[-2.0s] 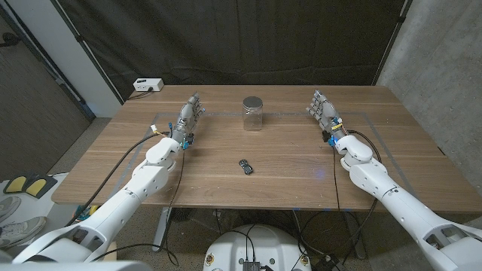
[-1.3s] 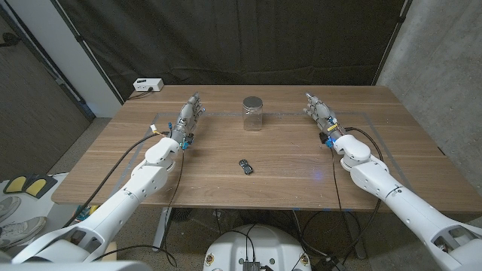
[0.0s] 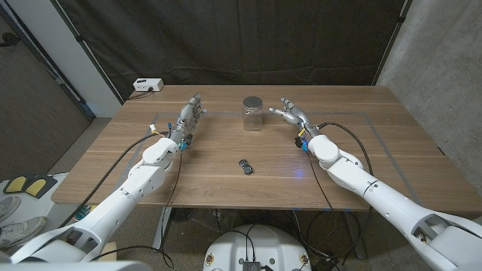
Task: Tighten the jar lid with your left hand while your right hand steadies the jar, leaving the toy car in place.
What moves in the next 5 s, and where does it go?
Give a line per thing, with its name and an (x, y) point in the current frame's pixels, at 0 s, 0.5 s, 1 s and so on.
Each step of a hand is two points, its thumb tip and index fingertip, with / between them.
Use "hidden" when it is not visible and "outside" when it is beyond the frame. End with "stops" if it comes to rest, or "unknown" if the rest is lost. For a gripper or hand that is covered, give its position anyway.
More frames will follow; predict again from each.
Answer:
clear jar: (253, 114) (253, 114) (253, 114) (253, 114) (252, 115) (249, 117) (246, 118) stops
grey metal jar lid: (253, 102) (253, 102) (253, 102) (253, 102) (252, 103) (248, 104) (245, 105) stops
left robot hand: (206, 111)/(199, 93) (206, 110)/(199, 93) (207, 109)/(199, 92) (208, 107)/(200, 90) (209, 106)/(203, 88) (211, 105)/(205, 87) (213, 104)/(207, 85) (215, 102)/(214, 84) (214, 97)/(225, 84) (216, 90)/(230, 81) (228, 90)/(236, 72)
right robot hand: (270, 109)/(282, 99) (260, 114)/(274, 102) (252, 117)/(267, 103) (249, 118)/(262, 104) (248, 120)/(259, 105) (245, 121)/(256, 106) (243, 123)/(253, 107) (241, 123)/(251, 108) (241, 125)/(251, 108) stops

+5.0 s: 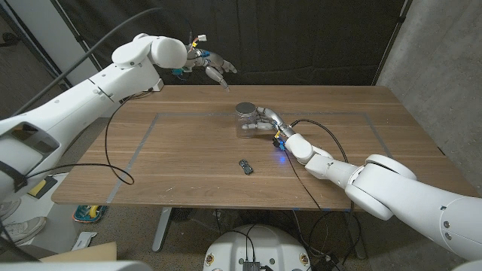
left robot hand: (228, 90)/(236, 72) (234, 95)/(246, 79) (238, 101)/(250, 84) (243, 106)/(253, 89) (245, 109)/(255, 94) (246, 110)/(256, 99) (245, 111)/(256, 101) (244, 111)/(255, 102) (242, 111)/(255, 104) (239, 114)/(254, 106) (235, 117)/(254, 109)

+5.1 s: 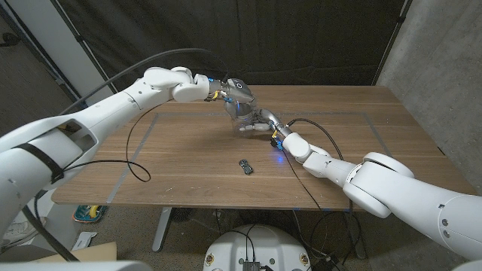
left robot hand: (234, 117)/(254, 109) (235, 117)/(256, 112) (243, 113)/(263, 99) (249, 109)/(265, 89) (244, 108)/(254, 98) (245, 108)/(253, 99) (247, 107)/(256, 96) (246, 107)/(256, 97) (243, 107)/(256, 99) (242, 108)/(257, 102) (241, 109)/(258, 103)

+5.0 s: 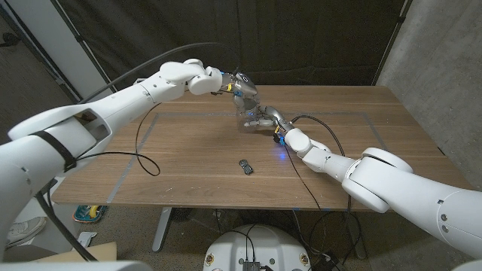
left robot hand: (241, 109)/(258, 103) (239, 110)/(259, 107) (238, 112)/(261, 109) (239, 116)/(264, 110) (249, 108)/(271, 84) (258, 95)/(267, 66) (257, 84)/(257, 58) (245, 75)/(239, 52) (227, 67)/(216, 50) (209, 66)/(199, 53) (197, 69)/(188, 56)
right robot hand: (245, 124)/(255, 108) (245, 124)/(255, 108) (246, 123)/(255, 108) (246, 123)/(255, 108) (246, 124)/(255, 108) (246, 123)/(256, 108) (248, 118)/(257, 105) (258, 111)/(261, 101) (268, 105)/(267, 91) (275, 92)/(274, 79) (283, 82)/(278, 72)

